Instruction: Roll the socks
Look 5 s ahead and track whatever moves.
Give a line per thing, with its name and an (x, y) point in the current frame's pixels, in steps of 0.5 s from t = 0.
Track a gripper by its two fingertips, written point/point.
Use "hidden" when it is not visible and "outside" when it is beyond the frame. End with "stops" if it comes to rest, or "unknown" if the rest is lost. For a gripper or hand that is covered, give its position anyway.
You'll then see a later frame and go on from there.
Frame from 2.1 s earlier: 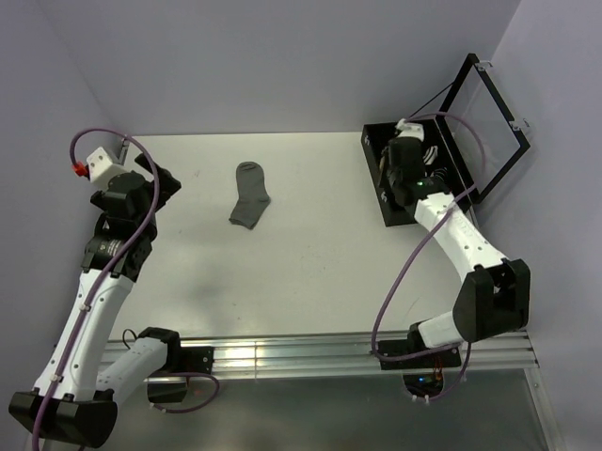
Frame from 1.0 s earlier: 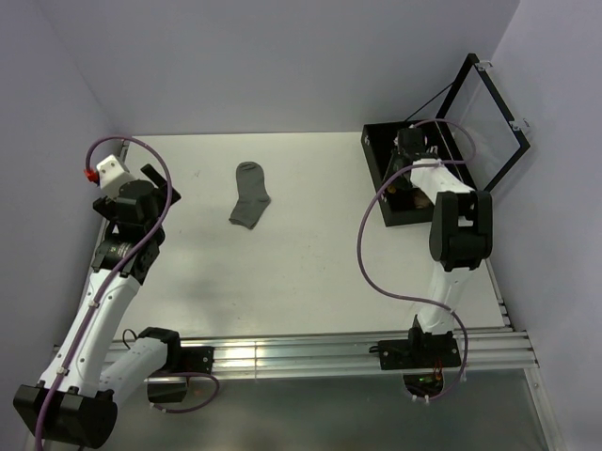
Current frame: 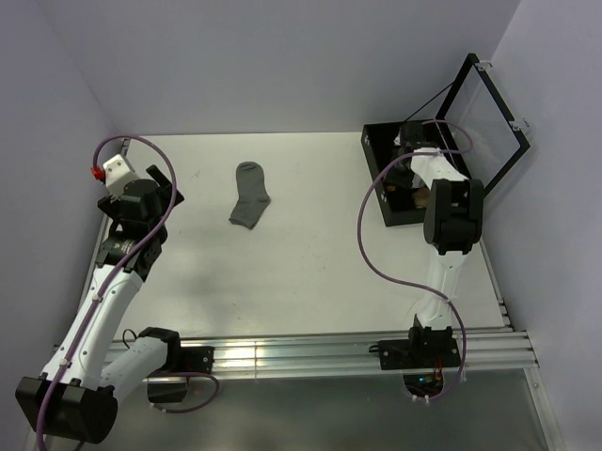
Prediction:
grey socks: (250, 195) (250, 195) (250, 195) (250, 195) (250, 195) (250, 195) (250, 195) (253, 198) (269, 219) (281, 239) (281, 242)
robot's left gripper: (135, 206)/(166, 185) (136, 206)/(166, 186) (136, 206)/(166, 185) (136, 205)/(167, 185) (139, 205)/(170, 185) (180, 205)/(209, 191) (222, 196)/(249, 184) (246, 212)/(272, 202) (274, 236)/(300, 230) (256, 244)/(286, 235) (203, 252)/(228, 233)
robot's right gripper: (387, 187)/(393, 189) (385, 182)/(397, 186) (391, 168)/(400, 172) (385, 187)/(391, 190) (388, 175)/(398, 179) (416, 145)/(443, 154) (398, 181)/(425, 187) (383, 202)/(409, 205) (368, 210)/(392, 211) (330, 232)/(353, 223) (279, 264)/(293, 251)

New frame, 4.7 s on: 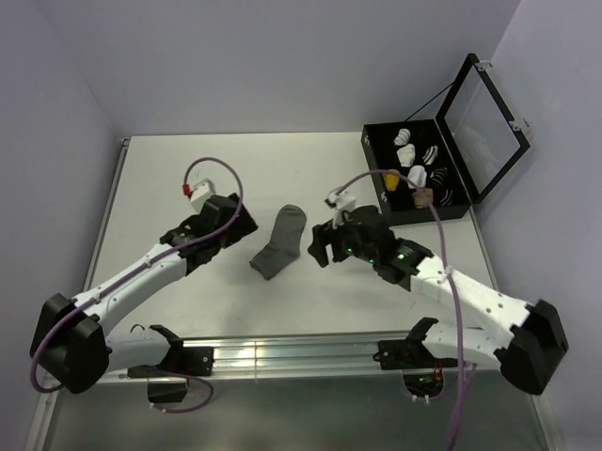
robot's left gripper: (224, 237)/(251, 222) (196, 257)/(220, 236) (197, 265)/(221, 245) (198, 269)/(221, 249) (203, 269)/(225, 249) (220, 266)/(238, 246) (239, 267)/(257, 249) (249, 263)/(264, 249) (248, 265)/(260, 253) (253, 261)/(259, 255) (258, 256)/(259, 256)
robot's right gripper: (309, 249)/(329, 237) (267, 273)/(277, 261) (261, 276)/(268, 265) (264, 280)/(270, 270) (264, 273)/(264, 273) (267, 271)/(267, 271) (268, 268)/(268, 268) stops

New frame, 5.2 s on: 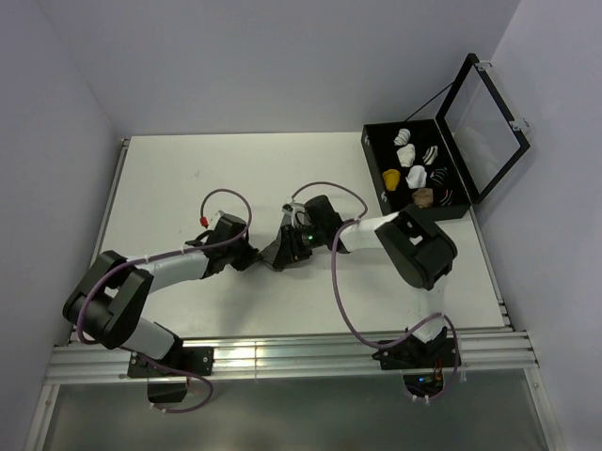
robot's left gripper: (260, 257)/(260, 256) (259, 255)/(260, 255) (260, 259)/(260, 259) (260, 258)/(260, 258) (250, 259)/(261, 248) (254, 262)/(264, 250) (258, 262)/(264, 255) (262, 259)/(266, 256) (264, 256)/(267, 252) (267, 257)/(269, 255) (271, 255)/(273, 253)
robot's right gripper: (273, 266)/(277, 265) (267, 267)/(277, 257) (265, 268)/(275, 256) (269, 269)/(272, 266) (273, 265)/(273, 265) (275, 268)/(275, 268) (276, 267)/(276, 267) (276, 267)/(276, 267) (276, 267)/(276, 267) (276, 267)/(276, 267) (283, 257)/(288, 256)

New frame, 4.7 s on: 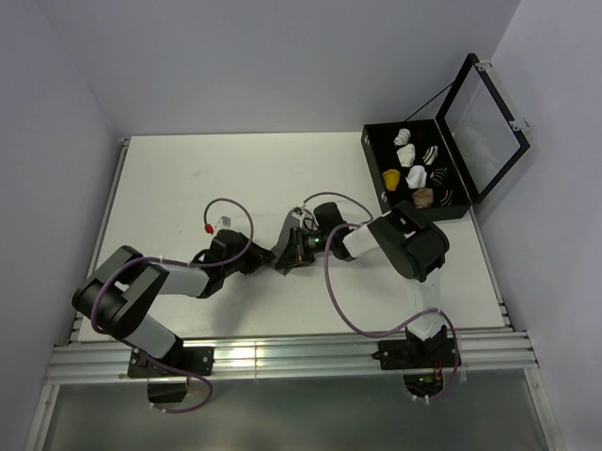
robot's left gripper: (270, 256)/(272, 253) (272, 255)/(274, 253) (273, 255)/(276, 253) (274, 255)/(276, 253) (251, 247)/(262, 234) (255, 261)/(266, 248) (260, 264)/(267, 256) (266, 259)/(267, 258) stops
robot's right gripper: (277, 266)/(278, 266) (278, 255)/(285, 251) (279, 270)/(286, 262) (280, 267)/(282, 265) (282, 267)/(282, 267) (281, 268)/(281, 268) (280, 270)/(280, 270) (283, 264)/(288, 264) (285, 243)/(291, 242) (284, 238)/(290, 237) (283, 262)/(294, 253)

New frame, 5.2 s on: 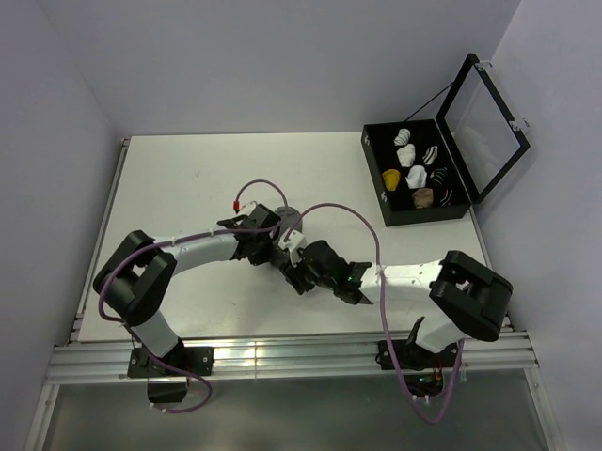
robot's left gripper: (271, 259)/(272, 258) (271, 259)/(272, 258) (269, 257)/(270, 257) (262, 257)/(265, 255) (246, 261)/(265, 247) (257, 259)/(273, 246) (261, 262)/(275, 250) (267, 257)/(272, 253) (269, 255)/(270, 255) stops
robot's right gripper: (287, 278)/(297, 266) (280, 272)/(288, 260) (274, 273)/(282, 263) (276, 266)/(276, 266) (280, 263)/(280, 263) (284, 260)/(284, 260) (287, 260)/(287, 260) (288, 259)/(288, 259) (282, 249)/(290, 244) (280, 265)/(287, 256) (275, 274)/(281, 264)

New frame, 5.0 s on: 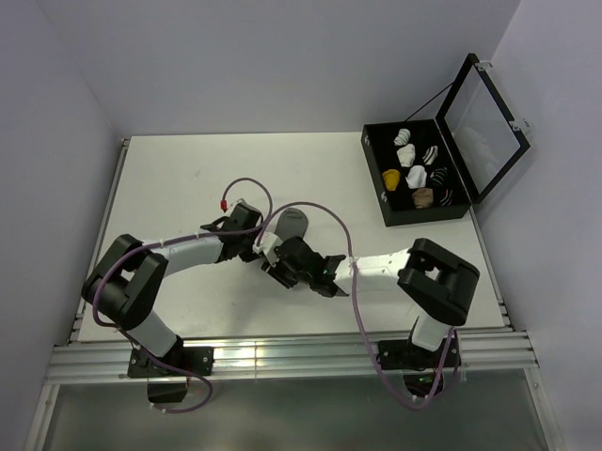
robot's left gripper: (265, 253)/(266, 253) (264, 253)/(265, 252) (249, 252)/(267, 241) (246, 258)/(263, 245) (254, 256)/(267, 246) (264, 251)/(264, 251) (264, 252)/(264, 252) (264, 252)/(264, 252) (264, 253)/(264, 253) (247, 257)/(264, 247) (244, 256)/(258, 245)
robot's right gripper: (275, 273)/(281, 263) (278, 265)/(281, 262) (278, 264)/(278, 264) (278, 267)/(278, 267) (277, 264)/(277, 264) (280, 259)/(282, 258) (274, 262)/(283, 252) (270, 273)/(278, 260) (274, 266)/(275, 264) stops

